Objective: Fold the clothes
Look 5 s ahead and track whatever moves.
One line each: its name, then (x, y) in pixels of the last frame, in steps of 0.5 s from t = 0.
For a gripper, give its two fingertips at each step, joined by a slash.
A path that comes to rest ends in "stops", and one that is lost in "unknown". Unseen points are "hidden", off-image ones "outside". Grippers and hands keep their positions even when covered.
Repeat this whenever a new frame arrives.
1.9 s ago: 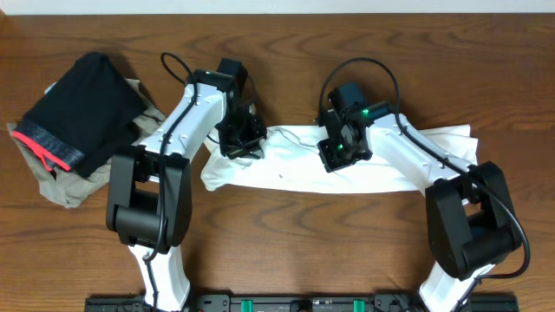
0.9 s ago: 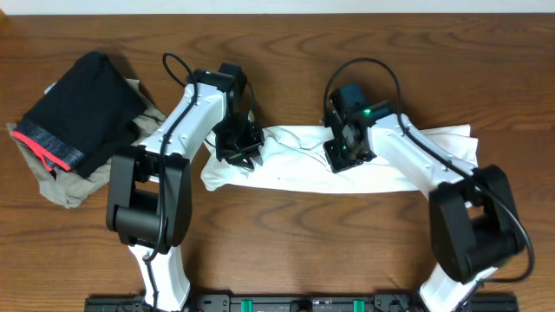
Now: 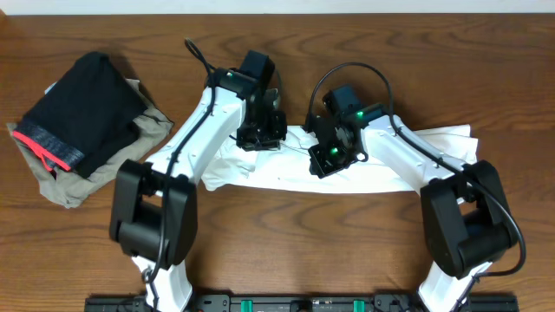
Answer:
white garment: (339, 159) (339, 159) (339, 159) (339, 159) (336, 157) (336, 157) (336, 157) (336, 158) (343, 158) (365, 154) (344, 154)
robot's left gripper: (278, 148)/(279, 148) (275, 165)/(276, 165) (273, 164)/(275, 162) (272, 158)/(282, 152) (244, 130)/(264, 126) (235, 131)/(256, 127) stops
robot's right gripper: (311, 171)/(311, 171) (319, 172)/(320, 171) (323, 176)/(324, 176) (345, 160)/(347, 160) (426, 141)/(451, 146) (475, 147)/(501, 161) (459, 154)/(481, 166) (449, 157)/(449, 157) (479, 157)/(479, 157) (462, 134)/(462, 134) (401, 131)/(401, 131)

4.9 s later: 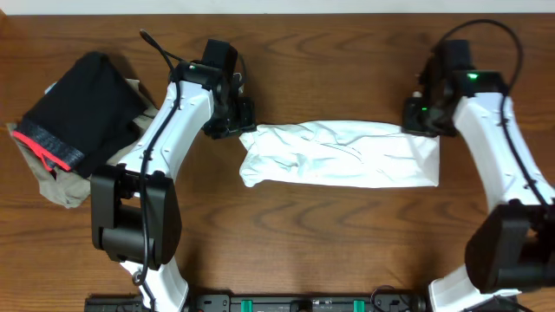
white garment: (344, 154) (341, 154) (339, 154) (338, 153) (336, 153) (335, 154) (335, 155) (335, 155) (337, 155) (321, 154) (286, 149)
robot's left gripper: (234, 132)/(255, 129) (234, 132)/(255, 129) (234, 132)/(255, 129) (234, 133)/(255, 129) (234, 133)/(255, 129) (228, 134)/(261, 128) (233, 144)/(266, 134) (237, 158)/(267, 142) (270, 164)/(271, 163) (244, 150)/(245, 149) (206, 150)/(207, 149)
robot's right gripper: (410, 128)/(410, 128) (377, 143)/(377, 143) (367, 141)/(371, 141) (338, 141)/(345, 140) (348, 132)/(355, 131) (346, 155)/(353, 154) (346, 157)/(353, 156) (346, 157)/(353, 156) (346, 157)/(353, 156) (346, 161)/(355, 159) (383, 120)/(401, 119)

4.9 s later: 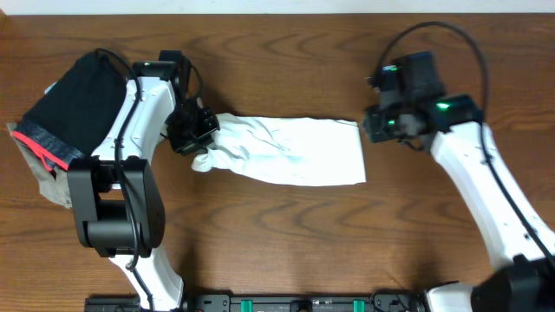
white garment: (286, 150) (287, 147) (294, 148) (310, 153) (317, 154) (312, 152) (308, 150) (305, 149) stops
robot's left gripper: (212, 151)/(213, 150) (211, 124)/(212, 123) (265, 125)/(266, 125) (291, 126)/(293, 127) (293, 127)/(296, 128) (293, 130)/(303, 134) (317, 147)/(327, 153) (258, 111)/(274, 115) (239, 109)/(255, 112) stops
robot's right gripper: (367, 122)/(383, 120) (415, 126)/(433, 128) (407, 140)/(422, 142) (377, 148)/(391, 149) (367, 149)/(380, 150) (360, 152)/(374, 153) (358, 151)/(371, 152) (348, 132)/(361, 133) (311, 132)/(325, 132) (297, 146)/(313, 147) (292, 142)/(305, 143)

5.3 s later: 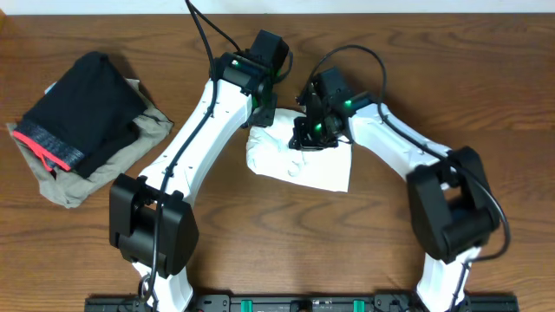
white garment: (301, 149) (319, 141) (318, 142) (317, 144) (318, 144) (320, 145) (321, 145) (309, 144) (301, 148) stops
robot's left gripper: (238, 112)/(255, 116) (238, 113)/(255, 116) (238, 113)/(255, 116) (236, 112)/(257, 116) (250, 102)/(272, 106) (300, 100)/(320, 103) (312, 121)/(326, 118) (287, 141)/(307, 135) (280, 149)/(304, 141) (256, 100)/(285, 101) (259, 102)/(288, 103)
robot's right gripper: (292, 142)/(292, 142) (325, 132)/(325, 132) (344, 154)/(344, 154) (345, 161)/(357, 162) (359, 149)/(372, 150) (384, 139)/(384, 139) (375, 140)/(375, 140) (370, 141)/(370, 141) (372, 144)/(372, 144) (350, 118)/(350, 118) (321, 148)/(321, 148)

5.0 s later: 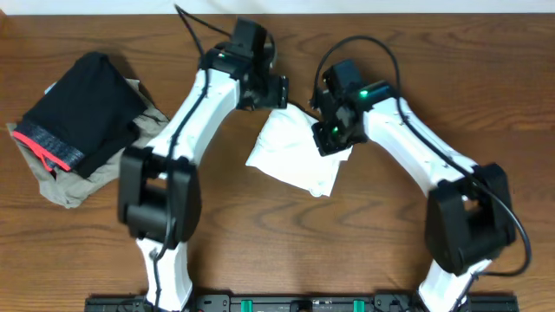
white garment: (299, 149) (305, 157) (317, 167) (314, 166) stops
robot's left gripper: (259, 102)/(288, 103) (269, 156)/(294, 145) (277, 181)/(300, 172) (268, 178)/(292, 170) (268, 178)/(292, 170) (268, 178)/(292, 170) (268, 177)/(292, 170) (268, 178)/(292, 170) (264, 157)/(291, 152) (263, 110)/(292, 110) (279, 133)/(306, 133)
robot's right gripper: (321, 148)/(321, 148) (334, 134)/(342, 132) (339, 133)/(352, 130) (354, 152)/(368, 147) (342, 182)/(353, 179) (344, 181)/(344, 181) (363, 164)/(363, 164) (369, 158)/(371, 158) (367, 138)/(371, 137) (331, 166)/(333, 166) (324, 174)/(326, 173)

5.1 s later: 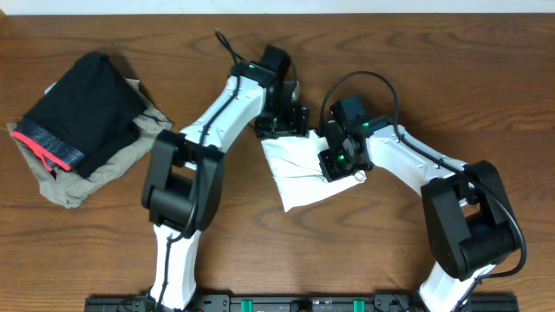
white garment: (312, 166) (320, 165) (328, 163) (334, 161) (334, 161) (334, 162) (334, 163) (336, 165) (338, 167) stops
robot's left gripper: (282, 137)/(308, 137) (274, 155)/(300, 147) (287, 177)/(309, 170) (281, 170)/(300, 165) (306, 140)/(325, 140) (308, 148)/(327, 148) (297, 151)/(316, 146) (285, 151)/(304, 145) (273, 122)/(295, 118) (291, 143)/(313, 142) (293, 173)/(315, 173)
robot's right gripper: (324, 174)/(326, 173) (336, 166)/(340, 166) (341, 150)/(349, 148) (350, 153)/(359, 151) (349, 158)/(358, 156) (341, 183)/(349, 181) (343, 183)/(351, 183) (353, 185)/(361, 186) (359, 145)/(372, 143) (354, 149)/(365, 147) (353, 140)/(376, 138)

